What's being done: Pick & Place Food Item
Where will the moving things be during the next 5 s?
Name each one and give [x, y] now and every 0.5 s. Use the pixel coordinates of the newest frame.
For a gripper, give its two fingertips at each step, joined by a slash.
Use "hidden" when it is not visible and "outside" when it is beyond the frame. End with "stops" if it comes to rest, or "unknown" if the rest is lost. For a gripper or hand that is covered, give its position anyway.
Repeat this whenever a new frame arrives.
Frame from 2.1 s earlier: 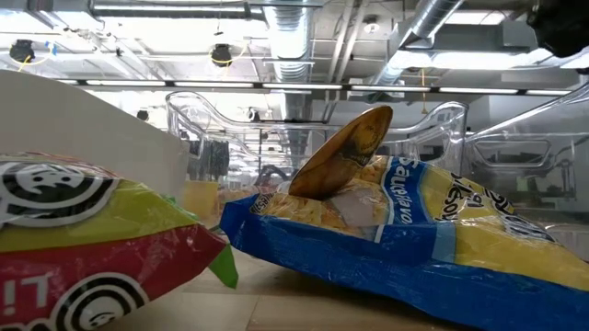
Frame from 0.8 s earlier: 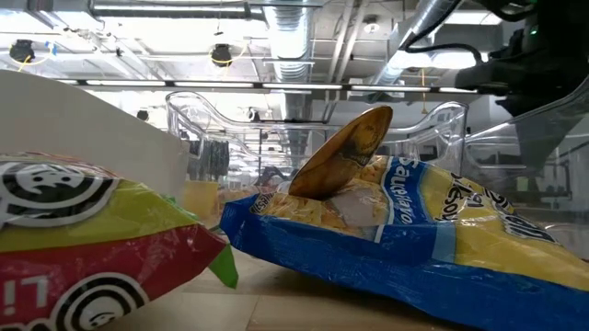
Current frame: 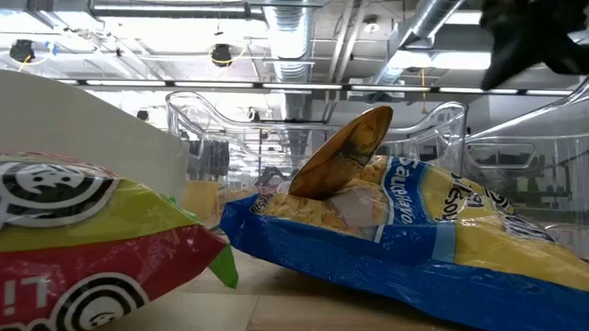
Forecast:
right gripper: [483, 90]/[563, 74] [476, 63]/[538, 48] [469, 35]/[513, 22] [467, 19]/[493, 12] [480, 52]/[496, 63] [490, 90]/[501, 94] [457, 127]/[479, 124] [447, 162]/[477, 161] [443, 182]/[471, 182] [449, 189]/[459, 189] [468, 165]/[473, 165]

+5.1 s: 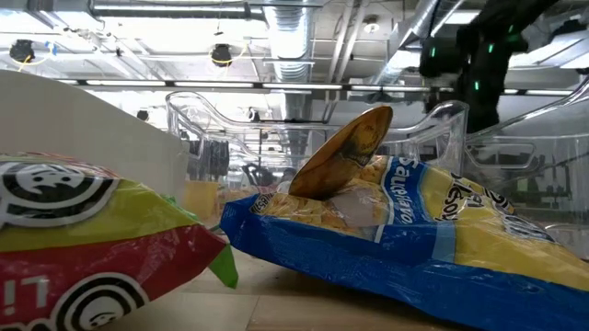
green plastic utensil: hidden [368, 3] [355, 2] [328, 8] [321, 16] [321, 18] [322, 18] [323, 17] stops
left gripper: outside outside outside outside [282, 14]/[271, 3] [284, 11]/[274, 2] [289, 7]/[280, 1] [295, 3]/[285, 1] [299, 0]/[291, 0] [301, 1]/[294, 0] [302, 2]/[296, 0]
right gripper: [472, 158]/[478, 158] outside outside [307, 6]/[312, 9] [304, 8]/[308, 15] stops

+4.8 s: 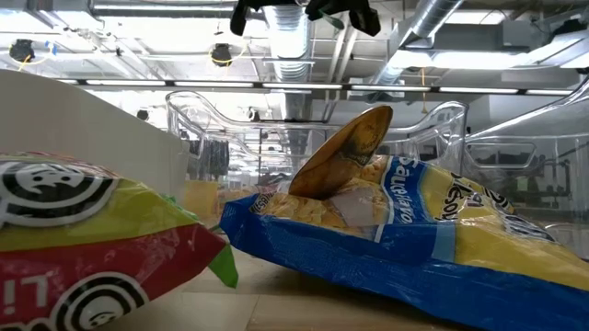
green plastic utensil: [325, 16] hidden hidden hidden hidden [71, 59] [87, 90] hidden hidden hidden hidden
left gripper: [302, 2]/[296, 0] outside outside outside outside [167, 79]/[162, 75] [156, 111]/[150, 109] [151, 126]/[145, 128] [154, 125]/[138, 128] [158, 124]/[135, 124] [171, 100]/[148, 96]
right gripper: [305, 11]/[310, 19] [303, 2]/[307, 8] outside outside outside outside outside outside outside outside outside

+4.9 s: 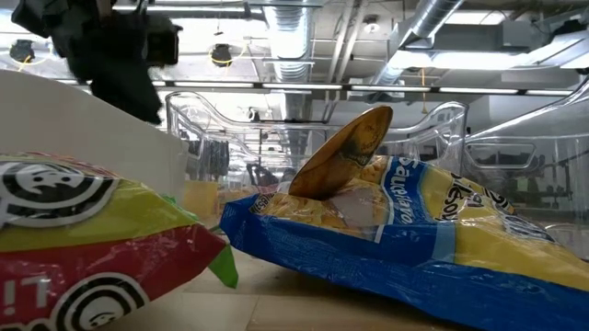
left gripper: [160, 124]/[138, 120] [214, 4]/[189, 0] outside outside outside outside [122, 111]/[69, 112] [115, 142]/[65, 141] [110, 175]/[64, 172] [112, 186]/[71, 184] [115, 196]/[83, 194]

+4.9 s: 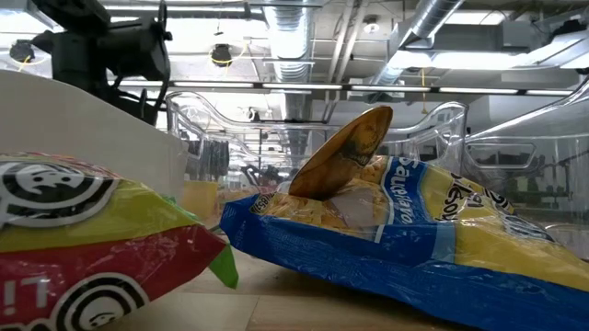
orange sauce packet: hidden hidden hidden hidden hidden hidden hidden [235, 3] [268, 1] hidden hidden
left gripper: [115, 195]/[81, 193] [113, 200]/[93, 199] [103, 200]/[98, 199] [98, 195]/[92, 194] [92, 191]/[87, 190] [92, 161]/[87, 161] [146, 84]/[140, 82] [223, 1]/[218, 0] [261, 0]/[256, 0] outside outside

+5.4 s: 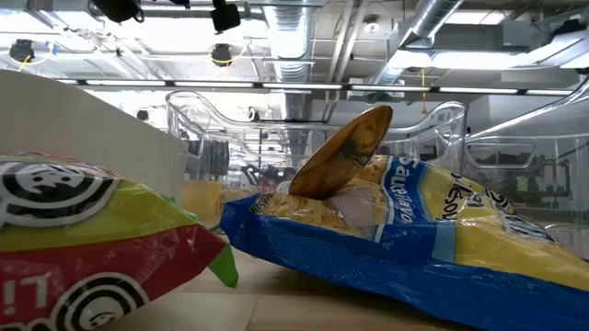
orange sauce packet: hidden hidden hidden hidden hidden hidden hidden [288, 39] [319, 55] [357, 75] [395, 95]
right gripper: outside outside outside outside outside outside outside [303, 5]/[306, 10] [332, 15]/[336, 21] [367, 28]/[374, 34] [403, 41]/[411, 47]

